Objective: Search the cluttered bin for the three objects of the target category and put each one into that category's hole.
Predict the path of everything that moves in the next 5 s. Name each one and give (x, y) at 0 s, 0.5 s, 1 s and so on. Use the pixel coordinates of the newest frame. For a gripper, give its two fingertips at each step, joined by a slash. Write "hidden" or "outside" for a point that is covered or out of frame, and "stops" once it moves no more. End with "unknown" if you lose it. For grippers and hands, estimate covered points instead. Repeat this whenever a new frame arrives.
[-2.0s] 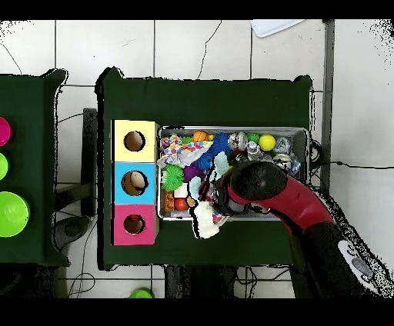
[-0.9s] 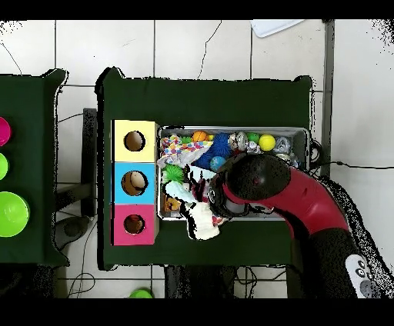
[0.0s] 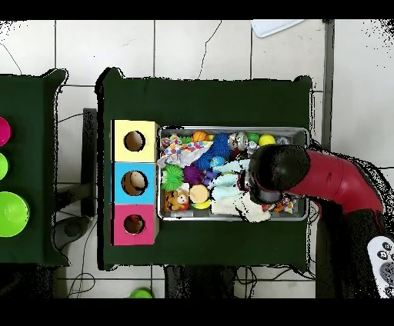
mint and cream towel: (238, 191) (241, 181) (242, 180) stops
gripper: (256, 185)/(256, 185) (262, 173)/(276, 173) (265, 169)/(279, 170) (242, 170)/(255, 172) (213, 178)/(226, 182) (205, 184)/(216, 189) (205, 190)/(216, 196) (196, 201)/(205, 208) (183, 210)/(193, 218) (186, 205)/(195, 212) (184, 205)/(193, 212)

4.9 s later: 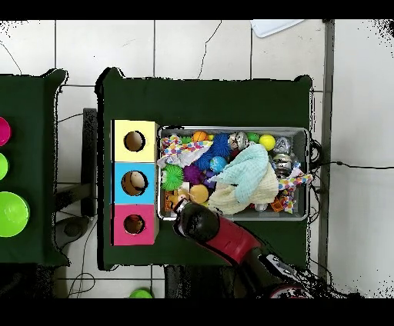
small brown teddy bear: (179, 200) (179, 200) (174, 200) (176, 201) (177, 201) (177, 201) (177, 201) (177, 201) (182, 201) (191, 200) (195, 201)
gripper: (185, 205)/(194, 212) (182, 204)/(191, 211) (175, 205)/(184, 212) (168, 206)/(177, 213) (167, 207)/(176, 214) (166, 209)/(175, 216) (166, 209)/(175, 216) (168, 207)/(177, 214) (186, 198)/(195, 205) (196, 195)/(202, 200) (199, 197)/(201, 198)

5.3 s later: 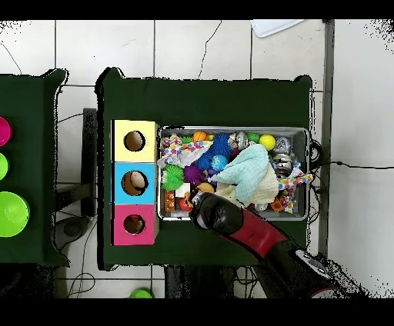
small brown teddy bear: (195, 201) (187, 205) (172, 198) (146, 207) (128, 226) (123, 237) (125, 239) (127, 237) (129, 233) (131, 229) (132, 226)
gripper: (199, 197)/(201, 199) (194, 204)/(196, 205) (180, 197)/(181, 199) (152, 206)/(153, 208) (133, 224)/(135, 226) (128, 236)/(130, 237) (130, 236)/(132, 237) (133, 234)/(135, 235) (136, 230)/(138, 231) (139, 227)/(143, 229) (140, 222)/(150, 228)

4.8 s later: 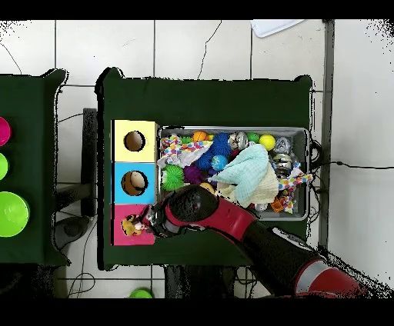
gripper: (138, 223)/(149, 229) (141, 221)/(151, 227) (137, 219)/(148, 224) (137, 218)/(147, 223) (137, 219)/(145, 224) (139, 221)/(139, 221) (137, 223)/(137, 223) (136, 230)/(136, 230) (136, 230)/(136, 230) (138, 229)/(138, 229) (145, 222)/(145, 222)

